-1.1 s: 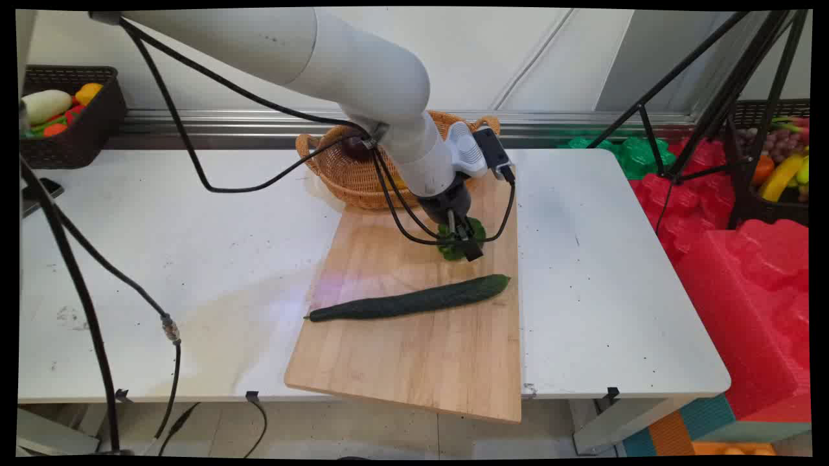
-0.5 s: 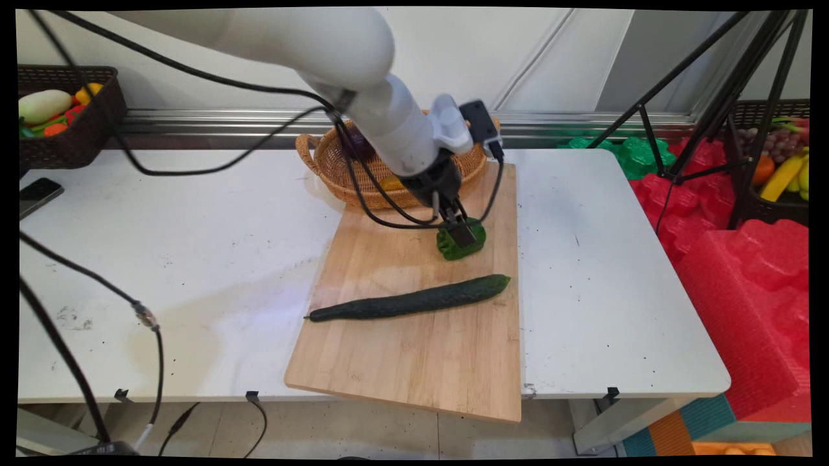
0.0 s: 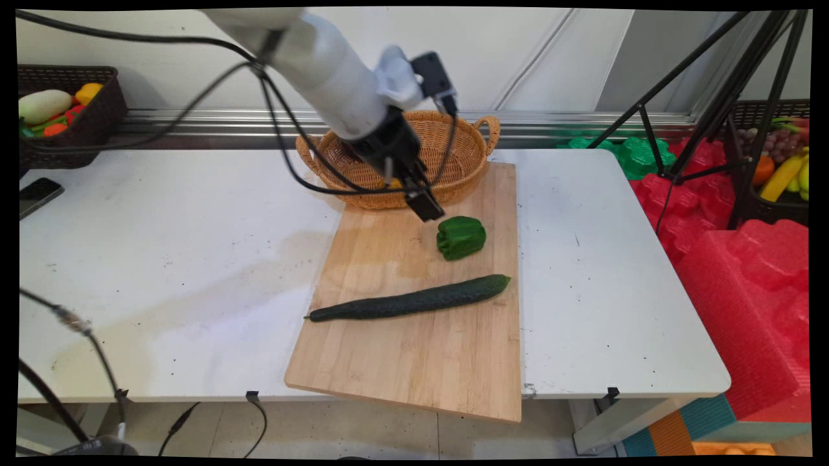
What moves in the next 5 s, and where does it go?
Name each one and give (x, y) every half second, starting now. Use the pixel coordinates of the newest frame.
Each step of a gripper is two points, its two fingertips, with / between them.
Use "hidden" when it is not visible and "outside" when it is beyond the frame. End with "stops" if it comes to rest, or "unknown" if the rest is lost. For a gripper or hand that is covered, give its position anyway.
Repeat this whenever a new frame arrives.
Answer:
yellow potato: (400, 189) (400, 189) (400, 189) (400, 189) (400, 189) (400, 189) (400, 189) (400, 189) (399, 189) (390, 187) (390, 175)
black robot gripper: (435, 219)/(430, 194) (389, 188)/(390, 168) (390, 166)/(382, 150) (397, 157)/(381, 143) (410, 171)/(388, 157) (419, 181)/(394, 168) (423, 186)/(396, 174) (424, 188)/(396, 176) (421, 188)/(393, 177) (412, 190)/(394, 179) (412, 180)/(394, 168)

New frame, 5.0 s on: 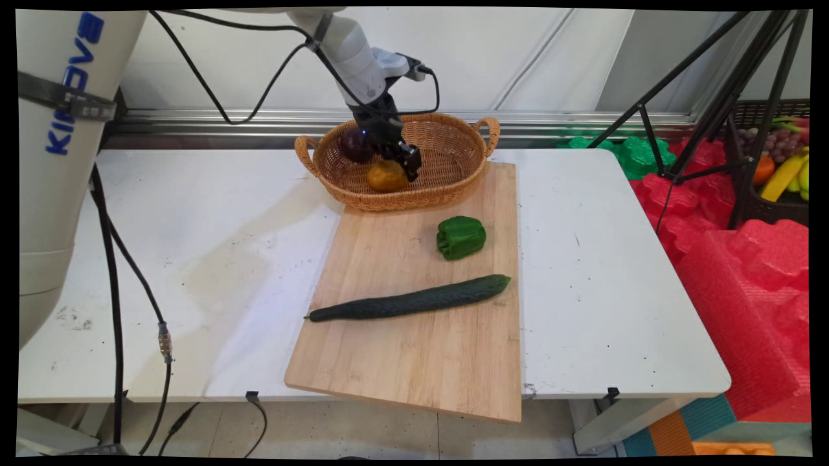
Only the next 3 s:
yellow potato: (390, 175) (386, 154) (381, 158) (374, 194) (374, 223) (382, 241) (389, 254)
black robot gripper: (412, 180)/(394, 168) (412, 161)/(394, 149) (409, 170)/(392, 154) (401, 211)/(389, 190) (396, 246)/(387, 221) (399, 265)/(392, 237) (402, 278)/(395, 250)

